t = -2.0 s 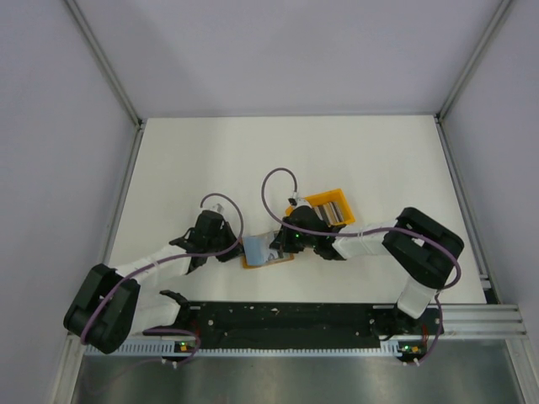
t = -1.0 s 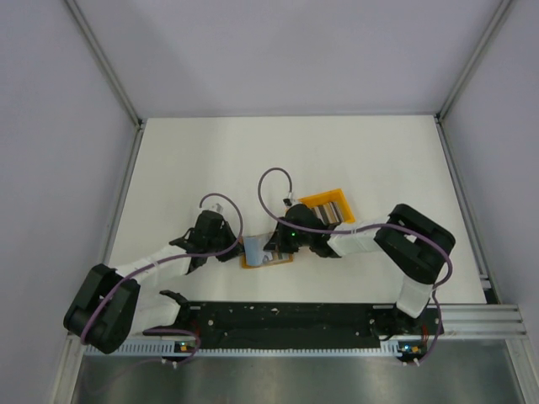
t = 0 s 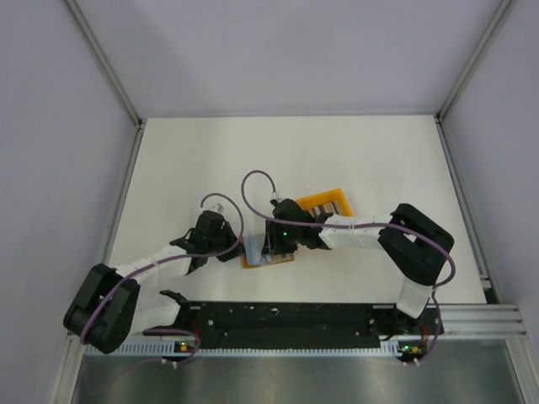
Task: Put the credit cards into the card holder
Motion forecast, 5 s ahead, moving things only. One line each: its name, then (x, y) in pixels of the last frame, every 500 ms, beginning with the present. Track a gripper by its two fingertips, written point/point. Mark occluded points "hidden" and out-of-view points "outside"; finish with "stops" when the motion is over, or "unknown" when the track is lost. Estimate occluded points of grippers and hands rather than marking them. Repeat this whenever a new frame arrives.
orange card holder: (267, 249) (264, 249) (265, 249) (265, 249) (263, 250) (252, 248) (249, 253) (247, 254) (245, 253) (245, 252) (249, 251)
light blue credit card: (262, 250) (257, 250) (256, 250) (255, 250) (253, 251) (242, 246) (239, 249) (237, 250) (235, 249) (236, 249) (239, 248)
robot's left gripper: (246, 250)/(246, 250) (246, 250)/(246, 250) (245, 250)/(245, 250) (244, 250)/(244, 250) (243, 251)/(243, 251) (233, 242)/(233, 242) (229, 244)/(229, 244) (228, 241)/(228, 241) stops
robot's right gripper: (263, 254)/(270, 253) (257, 256)/(261, 256) (260, 252)/(266, 252) (258, 248)/(266, 248) (253, 250)/(259, 250) (263, 237)/(271, 235) (267, 250)/(275, 243) (265, 258)/(270, 248) (261, 264)/(265, 252) (261, 257)/(263, 252) (267, 256)/(269, 251)

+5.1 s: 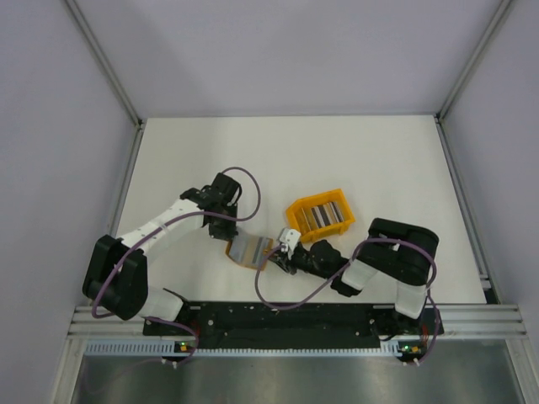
robot's left gripper: (231, 239)/(231, 239) (229, 239)/(229, 239) (242, 235)/(247, 235) (254, 247)/(259, 246) (255, 249)/(256, 249) (257, 255)/(259, 255) (253, 256)/(255, 256) (246, 245)/(254, 244) (230, 244)/(239, 243) (233, 253)/(239, 252) (240, 257)/(245, 255)
robot's right gripper: (267, 255)/(270, 251) (267, 254)/(269, 250) (266, 252)/(268, 248) (266, 252)/(268, 248) (266, 252)/(268, 249) (264, 255)/(266, 252) (254, 259)/(258, 252) (253, 257)/(258, 246) (262, 262)/(267, 256) (265, 264)/(268, 259) (265, 248)/(265, 248)

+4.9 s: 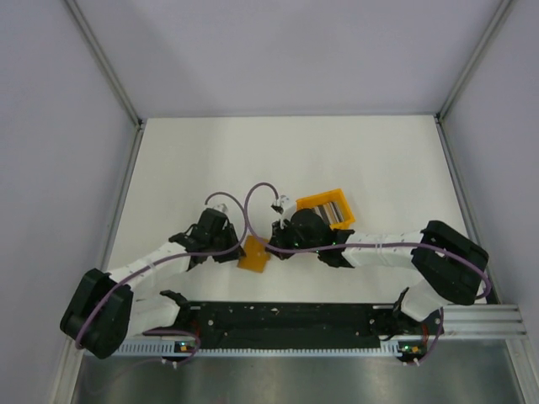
robot's left gripper: (239, 256)/(245, 254) (243, 261)/(248, 259) (244, 261)/(249, 258) (244, 261)/(250, 258) (244, 260)/(250, 257) (244, 258)/(252, 255) (246, 255)/(254, 252) stops

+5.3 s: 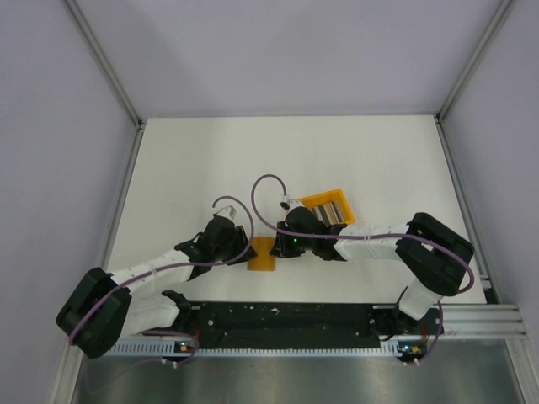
orange card holder: (262, 253) (265, 253) (267, 252) (268, 251) (269, 250) (269, 250) (271, 249) stops
robot's left gripper: (248, 256)/(256, 254) (252, 255)/(260, 254) (254, 256)/(261, 254) (255, 255)/(263, 254) (255, 255)/(265, 253) (250, 252)/(261, 251) (255, 247)/(266, 246) (258, 246)/(267, 245) stops
robot's right gripper: (271, 253)/(274, 252) (270, 253)/(273, 252) (271, 251)/(273, 251) (272, 246)/(273, 246) (270, 242)/(272, 242) (277, 245)/(279, 245) (278, 245)/(280, 245) (279, 242)/(281, 242) (278, 244)/(280, 243) stops

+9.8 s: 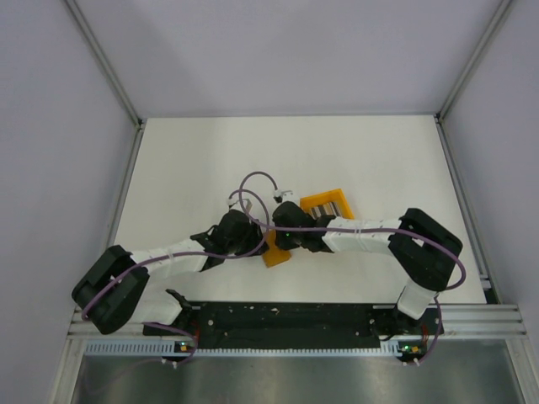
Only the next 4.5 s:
robot's left gripper: (257, 247)/(267, 246) (256, 247)/(267, 246) (255, 247)/(265, 245) (255, 247)/(265, 246) (255, 247)/(265, 246) (255, 247)/(265, 246) (254, 249)/(264, 247) (238, 237)/(264, 233) (241, 249)/(266, 244) (259, 257)/(281, 249)
robot's right gripper: (277, 243)/(279, 243) (275, 245)/(276, 245) (275, 254)/(276, 254) (280, 257)/(284, 256) (280, 257)/(284, 257) (276, 253)/(279, 253) (272, 253)/(276, 252) (283, 237)/(303, 233) (304, 238)/(325, 240) (310, 235)/(331, 233)

